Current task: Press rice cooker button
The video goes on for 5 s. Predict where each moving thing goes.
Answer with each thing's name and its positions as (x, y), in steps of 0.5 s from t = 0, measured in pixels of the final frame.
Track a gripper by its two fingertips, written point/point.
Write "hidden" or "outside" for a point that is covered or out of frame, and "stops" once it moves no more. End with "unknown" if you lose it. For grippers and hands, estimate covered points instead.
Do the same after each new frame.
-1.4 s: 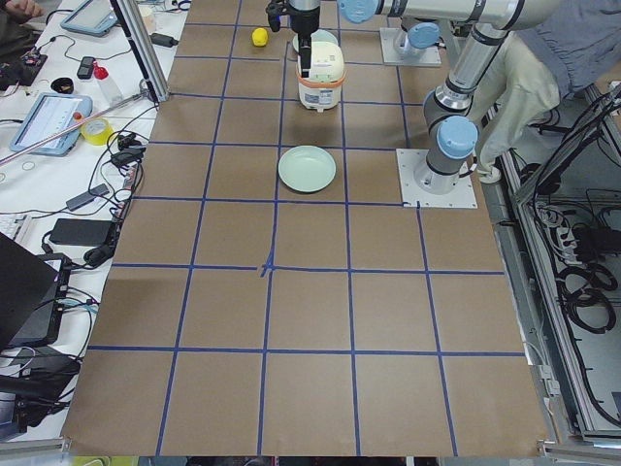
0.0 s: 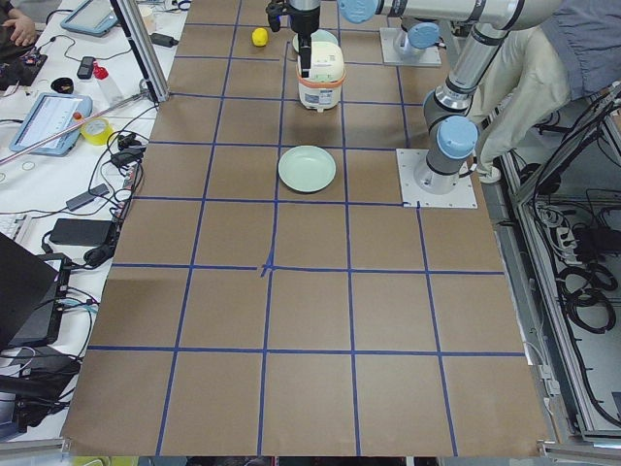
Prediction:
white rice cooker lid: (321, 61) (321, 61) (321, 61) (321, 61) (321, 61) (321, 61) (322, 59) (322, 56) (324, 51) stops
right black gripper: (306, 28)/(306, 26) (306, 28)/(306, 26) (308, 29)/(308, 27) (312, 31)/(312, 29) (316, 36)/(316, 34) (319, 43)/(319, 41) (318, 43)/(318, 41) (316, 41)/(316, 39) (312, 35)/(312, 33) (309, 30)/(309, 28) (307, 29)/(307, 27)

